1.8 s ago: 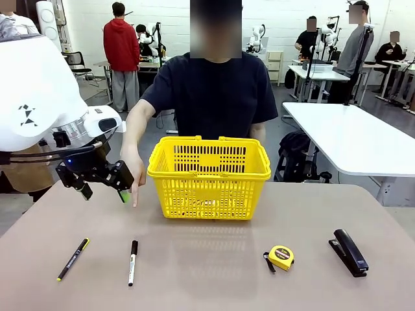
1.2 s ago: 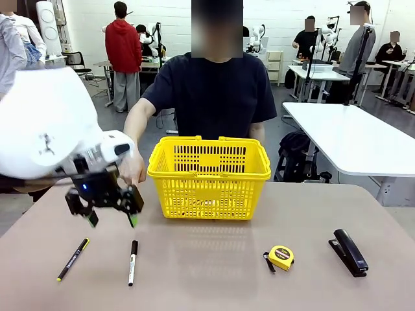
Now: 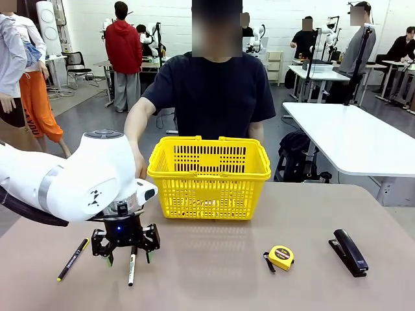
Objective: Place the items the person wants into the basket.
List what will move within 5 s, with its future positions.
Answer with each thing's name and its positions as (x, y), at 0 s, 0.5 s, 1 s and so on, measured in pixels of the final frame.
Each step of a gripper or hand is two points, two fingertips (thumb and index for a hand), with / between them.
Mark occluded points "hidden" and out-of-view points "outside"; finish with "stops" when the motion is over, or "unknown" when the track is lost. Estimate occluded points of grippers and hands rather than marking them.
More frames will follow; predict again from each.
white marker with black cap: (133, 263) (133, 263) (133, 263) (133, 263) (134, 263) (124, 235) (112, 202) (104, 187) (98, 175) (109, 166) (158, 133)
hand on the left: (144, 181)/(136, 203) (145, 181)/(137, 204) (145, 181)/(137, 204) (157, 172)/(149, 185) outside outside outside outside outside outside outside
robot's left gripper: (149, 260)/(113, 264) (150, 261)/(115, 265) (140, 265)/(129, 267) (137, 265)/(134, 265) (138, 264)/(133, 264) (133, 257)/(129, 257) (105, 186)/(100, 186) (103, 172)/(97, 172) (102, 175)/(96, 175) (109, 171)/(104, 171) (158, 134)/(155, 132)

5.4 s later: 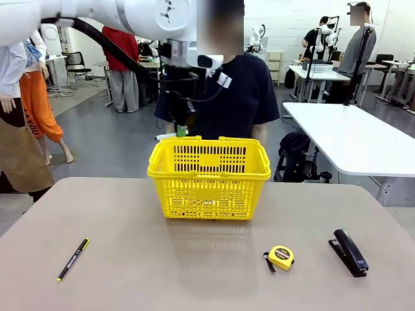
white marker with black cap: (179, 133) (184, 138) (189, 142) (194, 149) (198, 163) (197, 176) (200, 183) (200, 199) (200, 209) stops
robot's left gripper: (179, 136)/(177, 134) (193, 147)/(192, 145) (194, 146)/(192, 144) (194, 151)/(193, 149) (198, 164)/(197, 162) (195, 180)/(195, 178) (198, 185)/(196, 175) (197, 184)/(196, 175) (198, 184)/(195, 171) (201, 168)/(192, 155) (165, 147)/(149, 132)

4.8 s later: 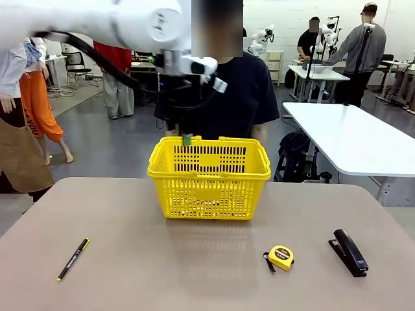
hand on the right: outside outside outside outside outside outside outside outside (273, 141)/(280, 148) (274, 158)/(279, 170) (275, 187)/(278, 208)
robot's left gripper: (190, 146)/(176, 133) (121, 163)/(101, 146) (109, 167)/(85, 152) (111, 167)/(88, 152) (111, 167)/(88, 152) (60, 144)/(53, 132) outside outside outside stops

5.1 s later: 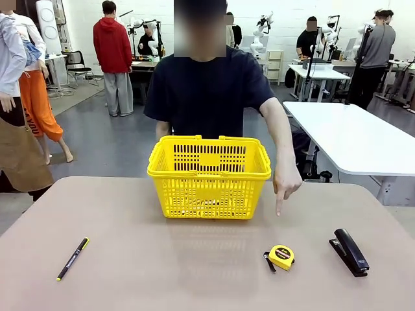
hand on the right: (276, 192)/(278, 216) (273, 192)/(279, 215) (273, 192)/(280, 215) (275, 191)/(282, 213) (278, 190)/(285, 212) (281, 189)/(287, 211) (277, 189)/(282, 211) (276, 184)/(280, 204) (279, 177)/(282, 193) outside outside
robot's right gripper: outside outside (411, 181)/(408, 198) (350, 212)/(346, 236) (339, 218)/(336, 242) (339, 218)/(336, 242) (324, 225)/(320, 248) (291, 230)/(286, 254) (288, 236)/(283, 259) (283, 246)/(279, 270) (283, 248)/(280, 270)

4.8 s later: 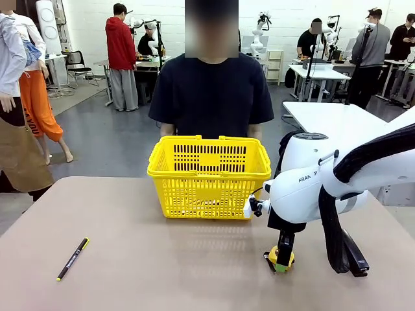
yellow tape measure: (281, 257) (281, 257) (283, 254) (306, 220) (321, 173) (322, 164) (322, 165) (287, 139) (238, 133) (219, 141) (220, 139)
robot's right gripper: (283, 247)/(280, 270) (282, 259)/(281, 265) (283, 258)/(283, 260) (306, 216)/(299, 232) (329, 159)/(321, 175) (328, 159)/(318, 173) (327, 159)/(317, 173) (297, 136)/(292, 150) (226, 129)/(227, 142) (220, 137)/(221, 148) (219, 137)/(220, 147)

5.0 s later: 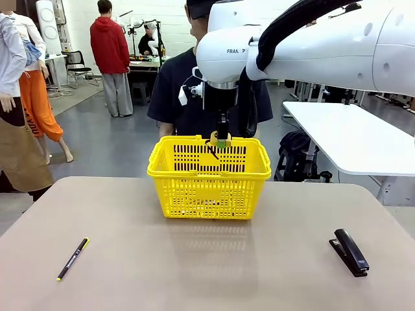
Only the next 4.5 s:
yellow tape measure: (220, 139) (222, 145) (229, 164) (233, 176) (231, 197) (230, 203) stops
robot's right gripper: (219, 137)/(220, 147) (221, 142)/(222, 152) (227, 158)/(229, 168) (228, 169)/(231, 179) (228, 165)/(232, 177) (229, 162)/(233, 174) (238, 140)/(241, 155) (307, 132)/(301, 155) (337, 161)/(329, 186) (338, 167)/(330, 190)

